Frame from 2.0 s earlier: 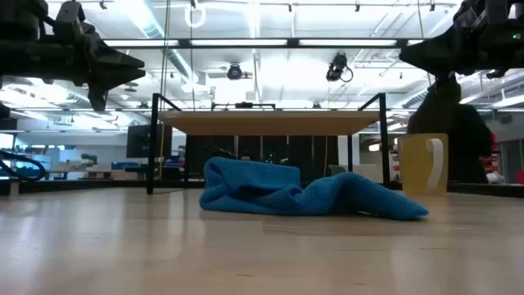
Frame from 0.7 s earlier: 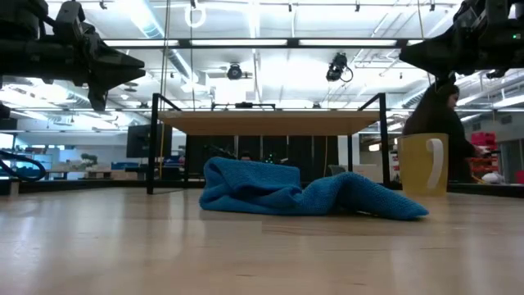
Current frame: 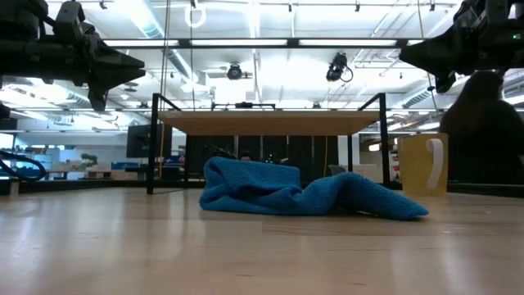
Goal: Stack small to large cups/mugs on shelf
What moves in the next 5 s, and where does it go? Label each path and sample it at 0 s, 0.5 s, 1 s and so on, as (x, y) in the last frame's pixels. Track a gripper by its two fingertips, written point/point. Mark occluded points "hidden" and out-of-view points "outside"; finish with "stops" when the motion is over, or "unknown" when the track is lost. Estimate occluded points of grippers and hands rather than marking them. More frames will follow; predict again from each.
robot's left gripper: (144, 74)/(143, 67) (144, 55)/(142, 47) outside outside outside outside (112, 3)/outside (104, 12)/(105, 7) (94, 17)/(96, 12) (81, 55)/(83, 51) (76, 75)/(79, 72)
robot's right gripper: (400, 56)/(398, 60) (400, 43)/(399, 47) outside outside outside outside outside (400, 60)/(403, 61) (420, 92)/(423, 93) (417, 99)/(421, 99) (422, 101)/(426, 101)

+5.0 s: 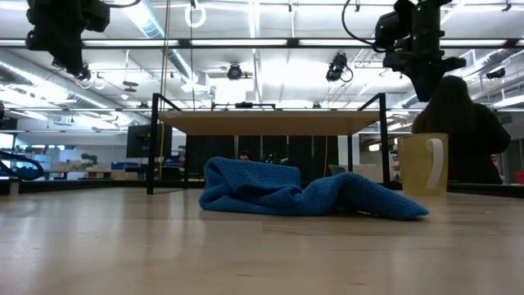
yellow mug with white handle: (423, 165) (423, 165) (422, 165) (421, 165) (417, 165) (426, 159) (435, 98) (386, 24) (297, 20) (248, 71) (200, 122)
robot's right gripper: (422, 101)/(426, 101) (445, 130)/(449, 130) (436, 134)/(440, 135) (435, 142)/(439, 142) (430, 148)/(434, 148) (434, 144)/(434, 144) (451, 78)/(452, 78) (401, 14)/(401, 15) (304, 7)/(304, 8) (239, 62)/(240, 63) (210, 104)/(211, 104)

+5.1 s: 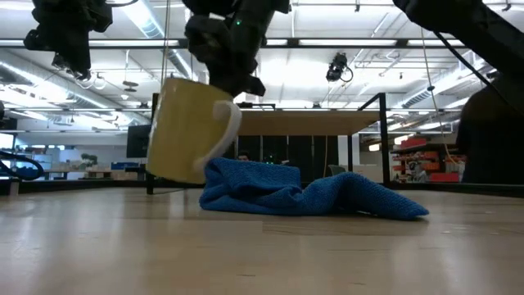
yellow mug with white handle: (190, 132) (194, 140) (191, 149) (184, 153) stops
robot's right gripper: (213, 112)/(214, 113) (215, 124)/(215, 124) (213, 124)/(215, 125) (204, 117)/(209, 122) (206, 118)/(211, 122) (206, 118)/(212, 122) (208, 118)/(214, 123) (208, 118)/(216, 125) (218, 85)/(228, 96) (277, 43)/(284, 50) (349, 94)/(354, 95)

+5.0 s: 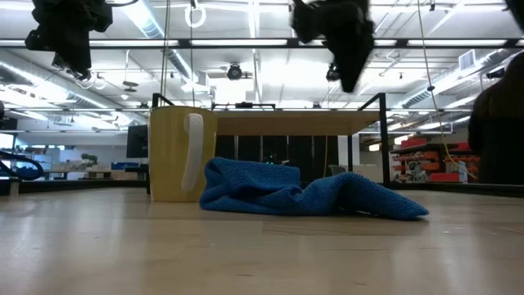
robot's left gripper: (84, 74)/(88, 70) (88, 73)/(92, 69) (100, 69)/(103, 65) stops
robot's right gripper: (349, 94)/(354, 95) (460, 63)/(470, 72) outside outside outside outside outside outside outside outside outside

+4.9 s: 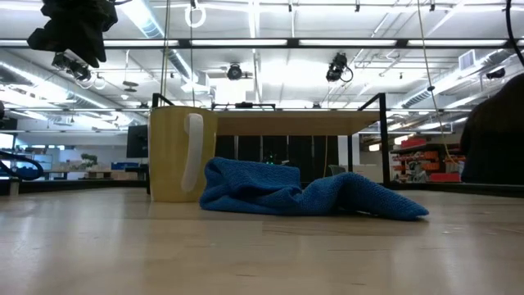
faceted copper cup: hidden hidden hidden hidden (392, 29) (316, 41) (310, 62) (321, 72) (327, 77) (326, 75) (322, 71)
robot's right gripper: outside outside outside outside (394, 24)/(394, 24) (328, 40)/(328, 41) (322, 55)/(322, 55) (337, 66)/(337, 66) stops

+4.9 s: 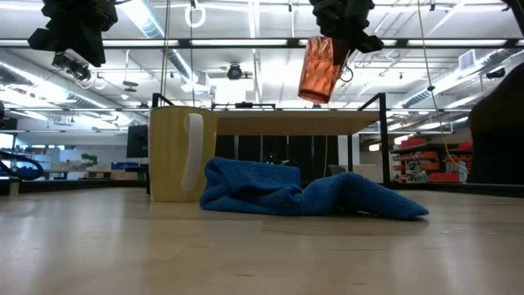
faceted copper cup: (322, 70) (323, 75) (330, 79) (341, 84) (342, 85) (338, 85) (335, 85) (331, 85) (327, 85) stops
robot's right gripper: (338, 64)/(339, 65) (341, 67)/(342, 67) (350, 72)/(350, 73) (362, 74)/(363, 74) (361, 78)/(361, 78) (355, 77)/(357, 78) (349, 76)/(352, 77) (342, 77)/(347, 79) (334, 77)/(341, 80) (329, 77)/(335, 80) (333, 60)/(338, 64)

